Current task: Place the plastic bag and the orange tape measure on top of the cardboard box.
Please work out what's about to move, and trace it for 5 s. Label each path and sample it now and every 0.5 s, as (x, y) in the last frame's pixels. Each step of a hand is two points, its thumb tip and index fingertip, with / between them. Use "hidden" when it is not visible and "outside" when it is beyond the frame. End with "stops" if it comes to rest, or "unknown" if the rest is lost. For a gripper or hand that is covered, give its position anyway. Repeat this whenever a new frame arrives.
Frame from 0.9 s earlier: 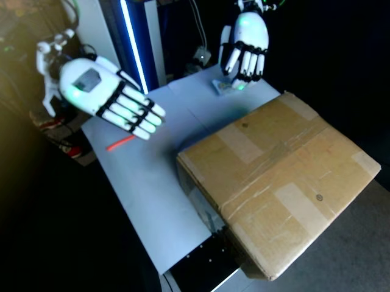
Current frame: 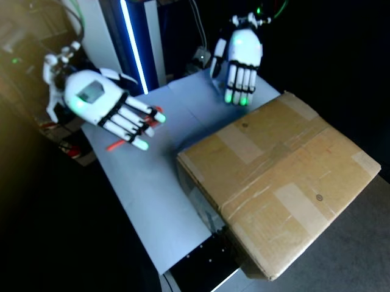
orange tape measure: (140, 125) (140, 125) (141, 127) (144, 134) (144, 136) (141, 132) (144, 134) (150, 138) (156, 143) (185, 155) (226, 167)
small white plastic bag: (228, 86) (228, 86) (229, 87) (231, 88) (235, 91) (239, 81) (251, 71) (268, 61) (285, 51) (304, 57) (312, 90)
left robot hand: (137, 83)/(164, 120) (144, 100)/(169, 131) (149, 112)/(171, 138) (153, 119)/(168, 137) (154, 120)/(167, 137) (150, 114)/(162, 129) (153, 111)/(167, 127) (162, 111)/(177, 127) (170, 110)/(188, 127) (199, 121)/(220, 140) (241, 135)/(263, 157)
right robot hand: (213, 77)/(228, 102) (213, 81)/(228, 104) (216, 84)/(229, 103) (222, 86)/(230, 99) (228, 85)/(236, 100) (232, 75)/(242, 88) (242, 64)/(253, 77) (256, 52)/(266, 66) (270, 40)/(279, 55) (286, 46)/(300, 62) (293, 77)/(306, 100)

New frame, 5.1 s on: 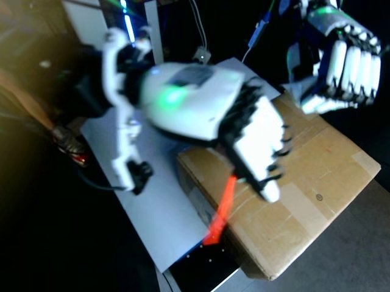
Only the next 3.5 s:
orange tape measure: (235, 170) (253, 186) (257, 184) (260, 182) (264, 181) stops
small white plastic bag: (313, 97) (307, 137) (308, 148) (309, 158) stops
left robot hand: (250, 138)/(272, 160) (274, 152)/(294, 176) (280, 144)/(303, 166) (286, 137)/(313, 155) (290, 119)/(322, 141) outside outside outside
right robot hand: (294, 84)/(307, 108) (288, 116)/(310, 145) (287, 113)/(319, 152) (285, 109)/(329, 160) (288, 97)/(345, 141) outside outside outside

